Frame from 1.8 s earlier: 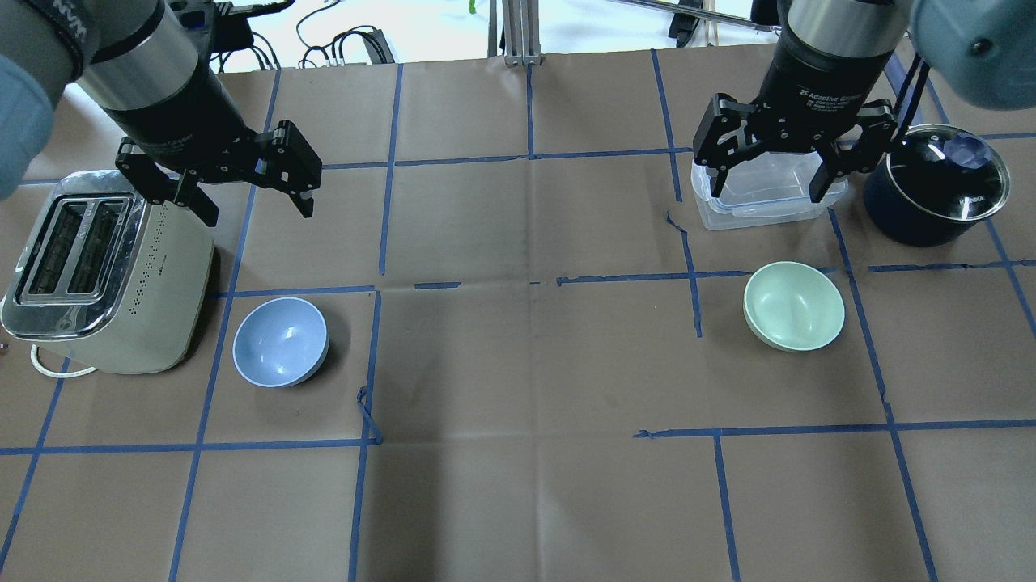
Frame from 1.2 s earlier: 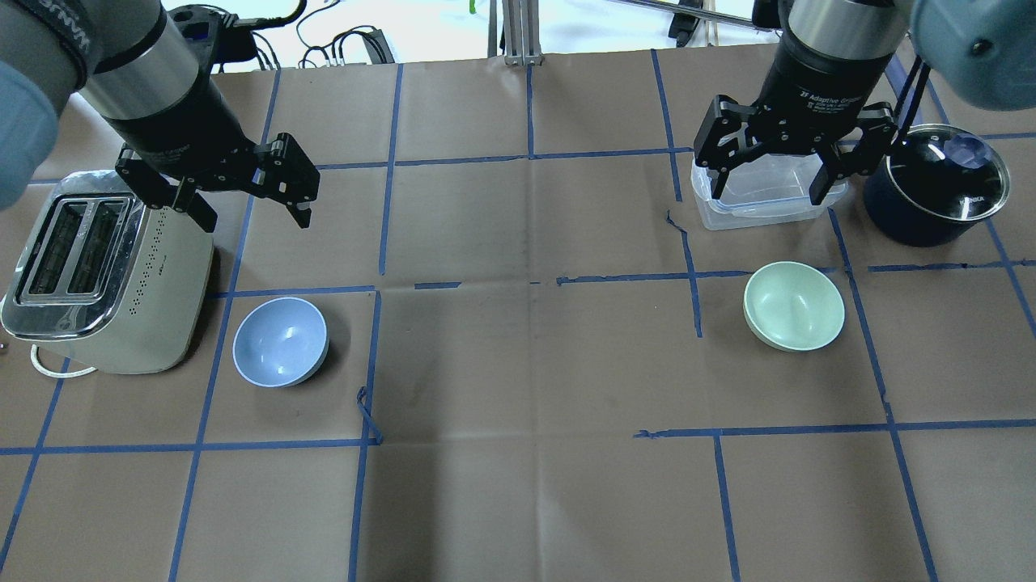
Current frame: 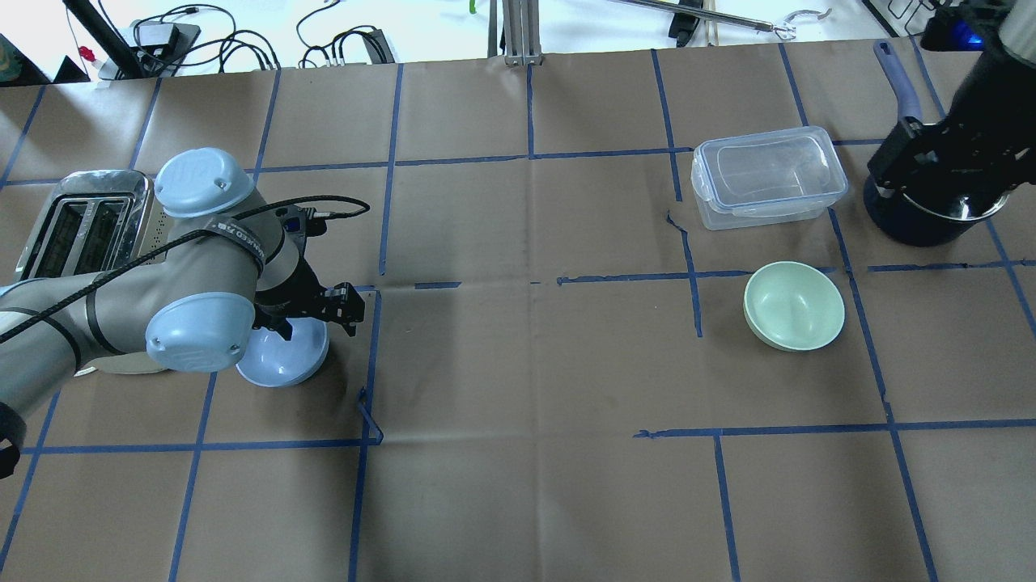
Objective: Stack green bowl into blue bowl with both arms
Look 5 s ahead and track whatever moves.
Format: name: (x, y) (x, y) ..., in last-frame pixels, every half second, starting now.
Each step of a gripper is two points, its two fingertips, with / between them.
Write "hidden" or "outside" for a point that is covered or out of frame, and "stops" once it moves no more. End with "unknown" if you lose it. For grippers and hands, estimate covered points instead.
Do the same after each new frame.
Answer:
blue bowl: (280, 341) (283, 348) (285, 354) (337, 301) (423, 248) (463, 251) hidden (526, 270) stops
green bowl: (793, 306) (793, 306) (793, 306) (793, 306) (793, 306) (794, 303) (797, 295) (815, 265) (817, 222) (757, 197) (651, 187)
robot's left gripper: (292, 334)/(350, 330) (309, 353)/(351, 350) (329, 347)/(332, 347) (374, 287)/(377, 287) (492, 253)/(494, 253) (541, 261)/(544, 262) (557, 282)/(560, 283) (541, 269)/(575, 280) (464, 227)/(531, 239) (326, 219)/(405, 222) (268, 212)/(352, 211)
robot's right gripper: (876, 213)/(962, 213) (916, 251)/(996, 252) (859, 277)/(930, 278) (811, 299)/(873, 299) (804, 307)/(862, 306) (819, 305)/(846, 305) (837, 298)/(839, 298) (869, 254)/(872, 254) (879, 210)/(882, 210) (802, 191)/(806, 191) (665, 188)/(668, 189)

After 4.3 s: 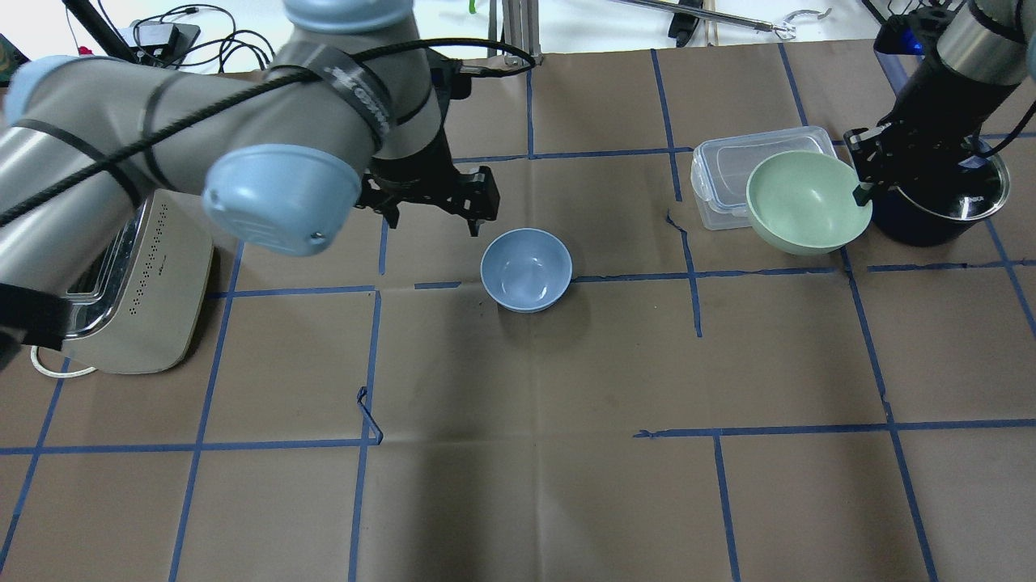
green bowl: (808, 202) (702, 192) (596, 182) (524, 202) (513, 222) (520, 230) (524, 253) (524, 260) stops
robot's left gripper: (399, 221)/(473, 228) (283, 216)/(365, 216) (263, 210)/(347, 207) stops
robot's right gripper: (857, 202)/(860, 202) (729, 184)/(732, 185) (613, 196)/(615, 197) (564, 215)/(566, 216) (557, 234)/(560, 235) (565, 243)/(568, 243) (570, 262)/(573, 262) (567, 269)/(572, 271) (549, 242)/(595, 255) (607, 190)/(680, 208) (712, 197)/(804, 208)

